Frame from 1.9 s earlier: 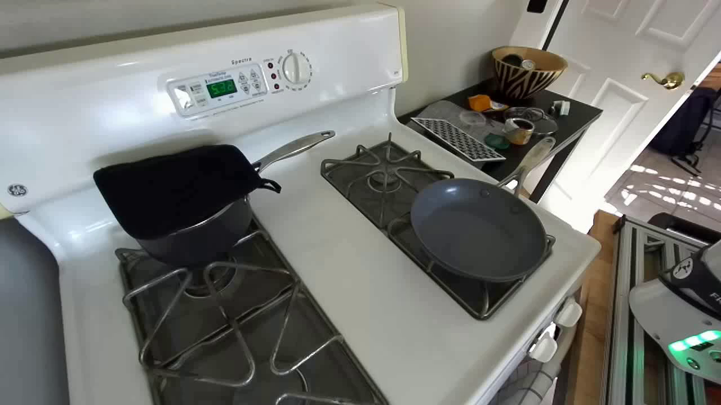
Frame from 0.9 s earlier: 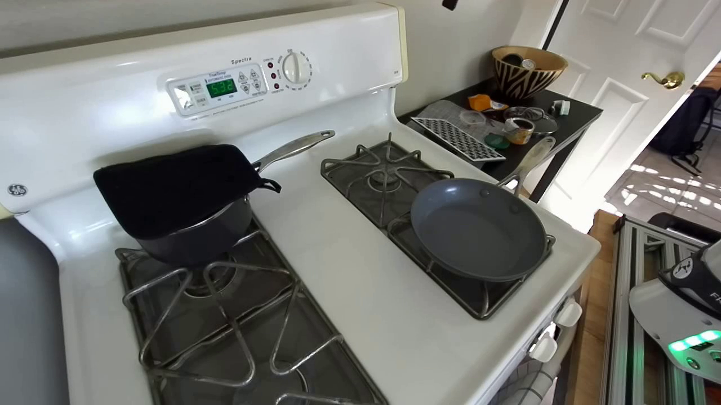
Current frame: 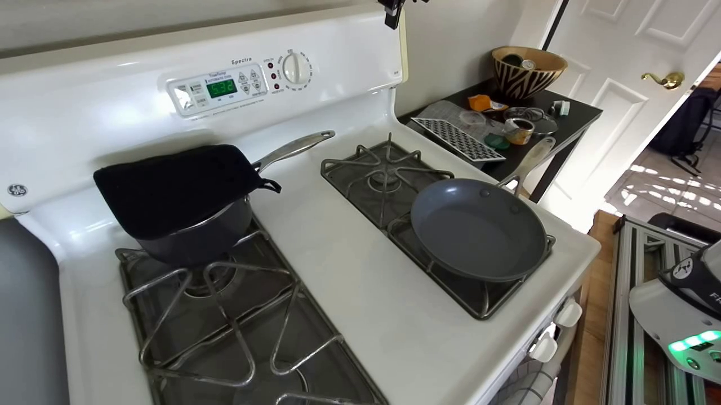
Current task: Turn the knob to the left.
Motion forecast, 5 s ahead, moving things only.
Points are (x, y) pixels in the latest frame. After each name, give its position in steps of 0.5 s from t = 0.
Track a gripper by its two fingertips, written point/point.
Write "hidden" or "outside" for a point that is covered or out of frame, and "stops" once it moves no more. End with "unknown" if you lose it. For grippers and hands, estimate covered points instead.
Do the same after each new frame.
gripper: outside/(393, 25) outside/(393, 25) outside/(375, 25) (374, 17)/(346, 45) (370, 20)/(342, 48) (357, 35)/(327, 62) (342, 48)/(311, 73) (329, 51)/(301, 72) (315, 58)/(293, 74) (305, 66)/(293, 76) (302, 70)/(300, 72)

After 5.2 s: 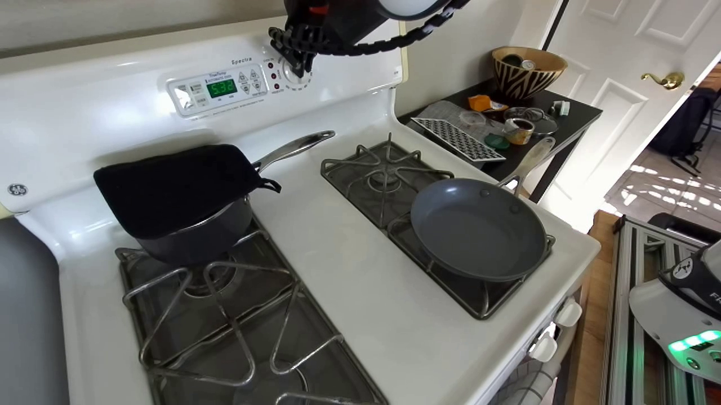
gripper: (302, 70)/(300, 72) (302, 70)/(300, 72) (303, 69)/(301, 72) (304, 69)/(303, 72) (322, 78)/(321, 82) (304, 48)/(294, 77) (307, 40)/(292, 81) (304, 61)/(297, 78) (302, 67)/(301, 69) stops

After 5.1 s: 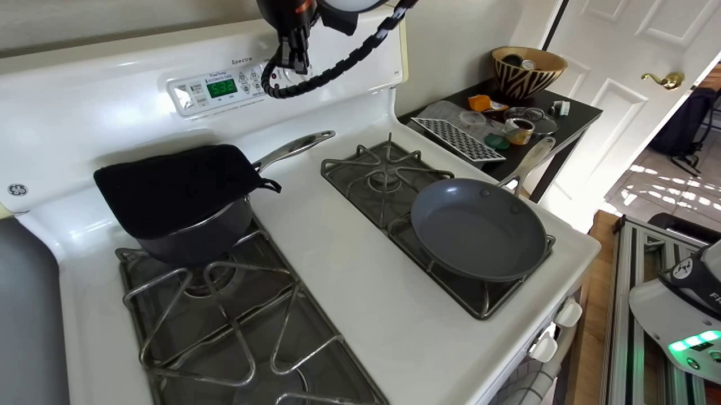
gripper: (302, 66)/(302, 68) (302, 65)/(302, 68) (302, 65)/(302, 68) (301, 65)/(302, 67) (300, 65)/(302, 67) (300, 64)/(302, 68) (302, 56)/(320, 87) (292, 34)/(315, 81) (289, 15)/(301, 71) (277, 4)/(274, 63) (295, 13)/(278, 69)

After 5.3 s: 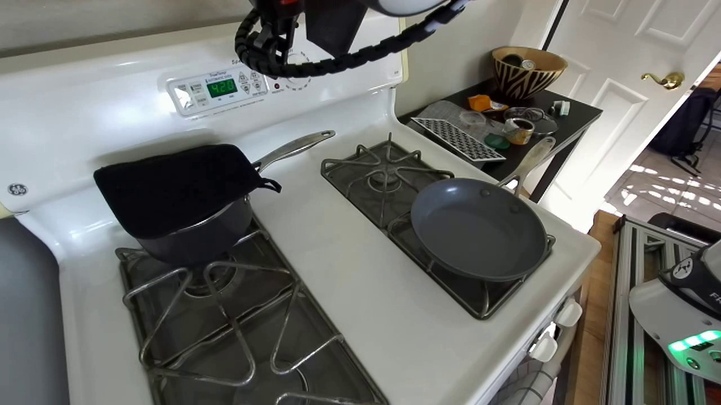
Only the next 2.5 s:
gripper: (309, 13)/(285, 67) (327, 10)/(291, 58) (338, 13)/(295, 56) stops

